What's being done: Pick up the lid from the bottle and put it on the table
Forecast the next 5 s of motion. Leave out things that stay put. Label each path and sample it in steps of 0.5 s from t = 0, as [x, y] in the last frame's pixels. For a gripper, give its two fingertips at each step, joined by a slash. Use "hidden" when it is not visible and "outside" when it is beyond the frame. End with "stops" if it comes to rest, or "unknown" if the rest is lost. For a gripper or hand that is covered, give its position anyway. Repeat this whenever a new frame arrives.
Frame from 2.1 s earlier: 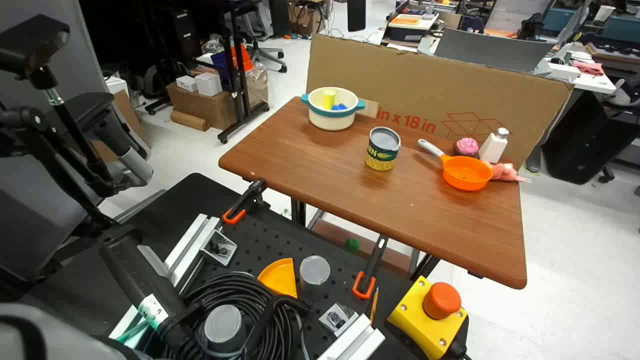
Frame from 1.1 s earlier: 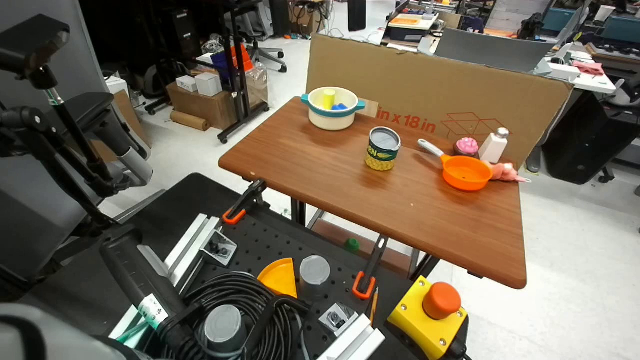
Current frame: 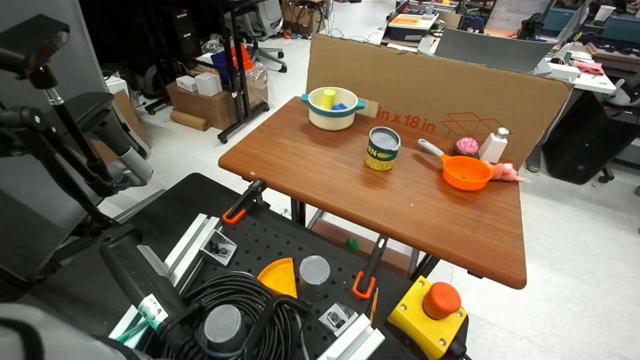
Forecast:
gripper: [421, 3]/[358, 3] [428, 56]/[372, 52] [425, 63]/[376, 57] [422, 65]/[379, 56] [421, 97]/[380, 85] [428, 107]/[389, 96] [411, 107]/[372, 97] [398, 125]/[360, 116] [400, 120]/[362, 110] [406, 123]/[371, 111] [407, 131]/[375, 119]

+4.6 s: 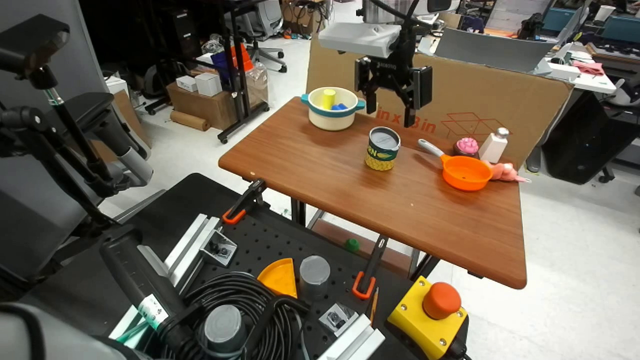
grey round lid: [385, 138] [385, 138] [385, 138] [386, 138] [387, 140] [387, 140] [387, 140] [393, 142] [400, 145] [401, 143] [404, 121]
green and yellow corn can: [383, 149] [383, 149] [383, 149] [383, 149] [384, 150] [384, 150] [384, 150] [389, 154] [396, 157] stops
gripper: [407, 125]/[372, 113] [405, 133]/[373, 120] [394, 133]/[365, 118] [398, 136]/[370, 121] [409, 146]/[381, 131] [407, 143]/[379, 128] [405, 140]/[377, 126] [396, 141]/[383, 135] [389, 139]/[388, 139] [390, 139]/[388, 138] [393, 115]/[392, 115]

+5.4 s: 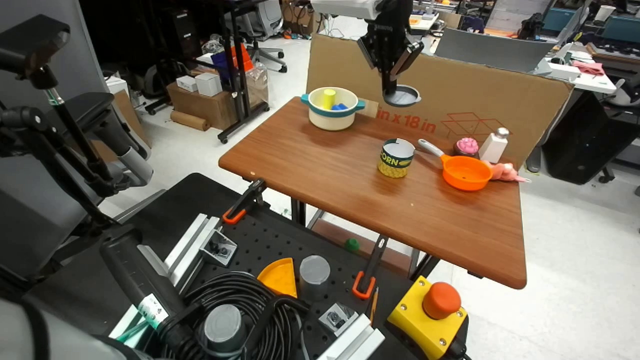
grey round lid: [402, 96] [385, 85] [379, 82] [383, 83] [370, 105] [344, 128] [361, 140] [375, 150] [377, 147] [365, 147] [343, 145]
gripper: [390, 92]/[388, 91] [372, 79]/[370, 78] [364, 77]/[362, 77] [373, 73]/[371, 73] [360, 102]/[358, 101] [324, 122]/[322, 121] [348, 136]/[346, 135] [360, 144]/[359, 144] [370, 142]/[368, 142] [347, 145]/[345, 144] [323, 142]/[321, 141]

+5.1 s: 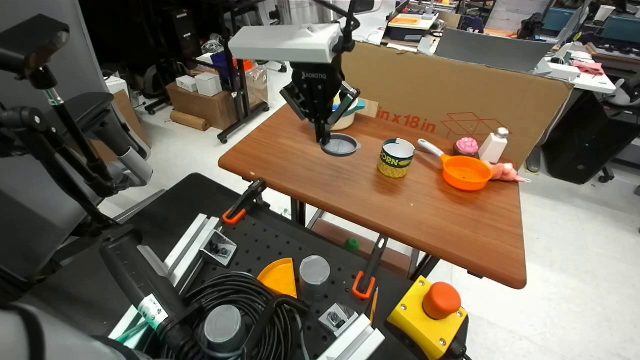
grey round lid: [340, 145] [345, 157] [351, 170] [352, 173] [353, 177] [351, 183] stops
gripper: [325, 141]/[323, 140] [333, 147]/[331, 146] [337, 167]/[334, 167] [338, 170]/[336, 170] [345, 170]/[334, 169] [357, 166]/[324, 164] [365, 147]/[323, 146] [363, 127]/[319, 127] stops

